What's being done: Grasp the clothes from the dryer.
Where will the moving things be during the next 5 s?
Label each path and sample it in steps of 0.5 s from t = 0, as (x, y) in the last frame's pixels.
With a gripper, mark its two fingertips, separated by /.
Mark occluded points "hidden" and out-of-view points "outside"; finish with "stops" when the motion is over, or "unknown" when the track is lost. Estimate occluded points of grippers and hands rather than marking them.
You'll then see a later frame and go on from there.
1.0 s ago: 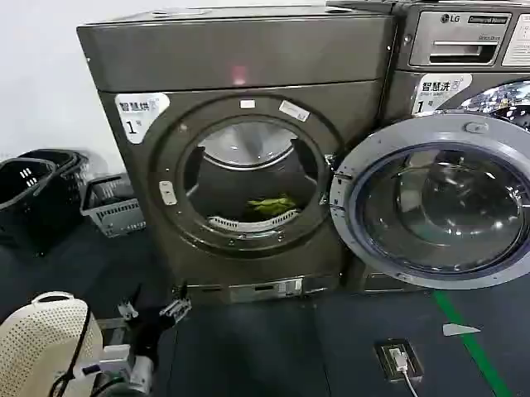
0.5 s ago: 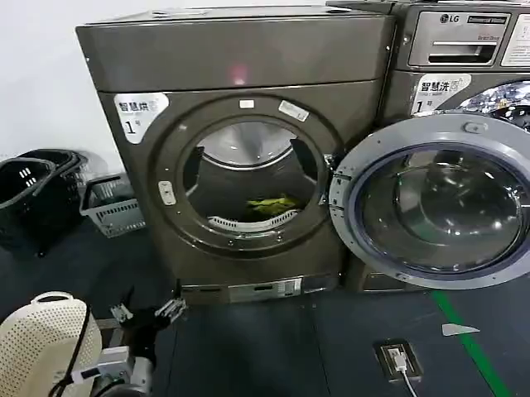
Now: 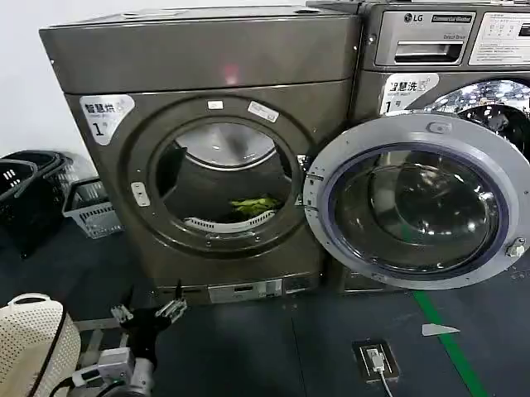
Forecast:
yellow-green cloth: (255, 205) (240, 206) (230, 207) (229, 210) (229, 216) (229, 227) (227, 238) (228, 246) stops
black two-finger gripper: (133, 285)/(180, 280) (132, 285)/(179, 280) (133, 282)/(180, 277) (133, 278)/(180, 273) (133, 277)/(181, 273) (134, 277)/(182, 273) (135, 278)/(182, 274) (137, 272)/(183, 269) (146, 249)/(190, 244) (165, 218)/(204, 214) (186, 213)/(216, 209)

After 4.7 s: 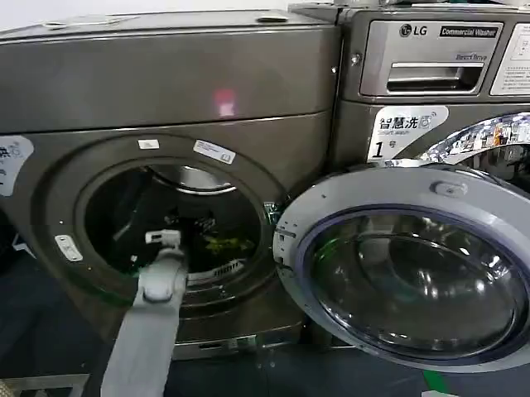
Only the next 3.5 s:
yellow-green cloth: (228, 246) (228, 246) (228, 246) (228, 246) (227, 246) (226, 246) (230, 237) (229, 219)
black two-finger gripper: (176, 204)/(211, 201) (192, 219)/(220, 215) (207, 234)/(229, 228) (207, 244)/(230, 238) (209, 251)/(230, 246) (215, 247)/(227, 245) (220, 230)/(227, 228) (215, 209)/(222, 209)

